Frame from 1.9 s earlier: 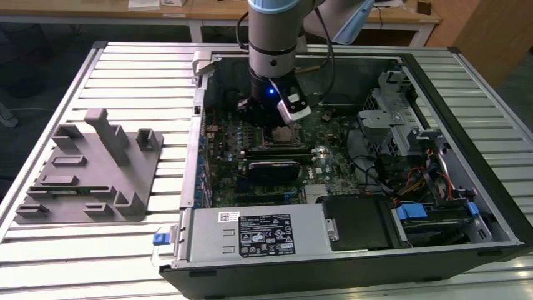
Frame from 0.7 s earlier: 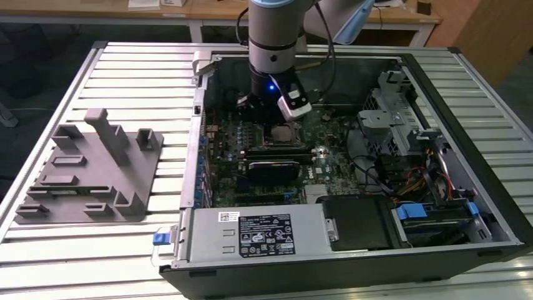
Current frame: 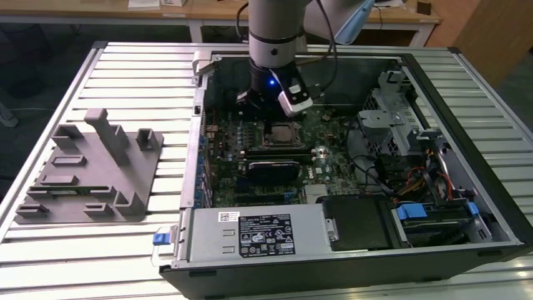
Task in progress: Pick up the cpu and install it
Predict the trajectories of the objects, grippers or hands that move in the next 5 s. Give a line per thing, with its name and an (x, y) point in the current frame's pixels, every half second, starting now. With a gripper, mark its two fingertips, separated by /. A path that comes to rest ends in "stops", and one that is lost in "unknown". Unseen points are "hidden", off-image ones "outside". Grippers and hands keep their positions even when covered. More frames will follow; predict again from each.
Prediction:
gripper: (267, 131)/(267, 131) (268, 129)/(267, 129) (268, 127)/(267, 127) (271, 127)/(271, 127) (277, 127)/(277, 127) (283, 127)/(283, 127) (284, 126)/(283, 126) (284, 123)/(284, 123) stops

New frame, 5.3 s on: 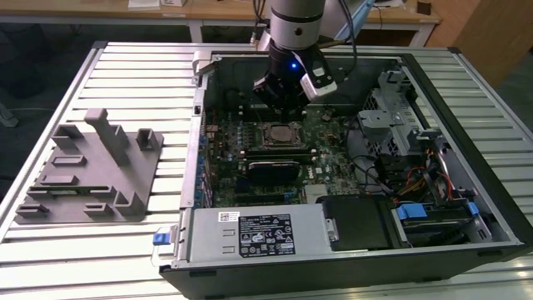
gripper: (283, 121)/(283, 121) (280, 121)/(280, 121) (275, 121)/(275, 121) (269, 121)/(269, 121) (264, 121)/(263, 121) (258, 121)/(258, 121) (254, 121)/(253, 121) (250, 121)/(249, 121) (249, 117)/(248, 117) (248, 112)/(247, 112) (247, 110)/(247, 110)

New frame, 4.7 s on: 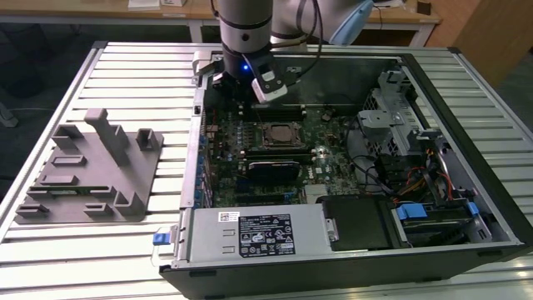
metal CPU socket lever: (254, 115) (255, 114) (256, 114) (256, 114) (258, 114) (261, 113) (265, 113) (270, 114) (274, 115) stops
gripper: (247, 111)/(247, 111) (247, 108)/(247, 108) (247, 107)/(247, 107) (247, 108)/(247, 108) (248, 108)/(248, 108) (251, 109)/(251, 109) (256, 109)/(256, 109) (261, 109)/(261, 109) (265, 109)/(265, 109) stops

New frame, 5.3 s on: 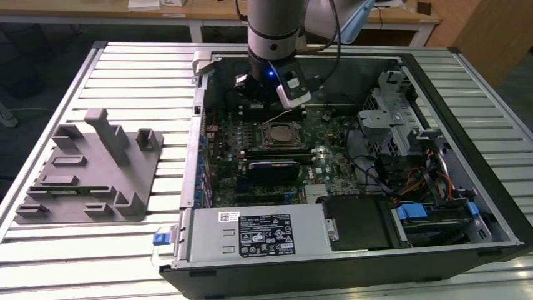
gripper: (267, 110)/(266, 110) (268, 110)/(267, 110) (269, 110)/(269, 110) (271, 111)/(270, 111) (272, 111)/(271, 111) (273, 111)/(273, 111) (274, 112)/(274, 112) stops

